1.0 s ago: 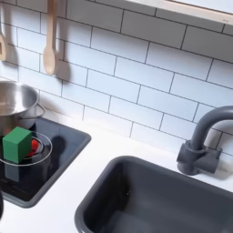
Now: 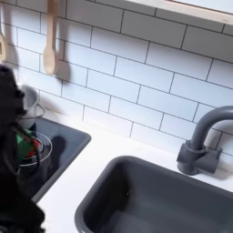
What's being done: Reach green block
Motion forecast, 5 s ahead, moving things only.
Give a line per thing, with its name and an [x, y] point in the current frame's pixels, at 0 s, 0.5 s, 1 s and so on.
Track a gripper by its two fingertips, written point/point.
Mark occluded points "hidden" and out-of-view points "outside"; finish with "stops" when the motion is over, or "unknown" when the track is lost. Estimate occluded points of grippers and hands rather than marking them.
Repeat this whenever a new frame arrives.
black robot gripper: outside [0, 200]/[31, 218] [0, 180]/[39, 195] [0, 164]/[36, 177] [0, 148]/[33, 160] [0, 136]/[26, 146] [0, 127]/[17, 136] [0, 125]/[14, 134] [0, 129]/[17, 138] [0, 134]/[22, 142] [0, 139]/[25, 148]

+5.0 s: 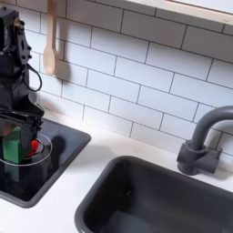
black robot gripper: [0, 139]/[25, 148] [0, 142]/[28, 151] [0, 144]/[32, 153] [0, 146]/[35, 155] [1, 149]/[36, 158] [1, 152]/[36, 161] [1, 155]/[37, 163] stops

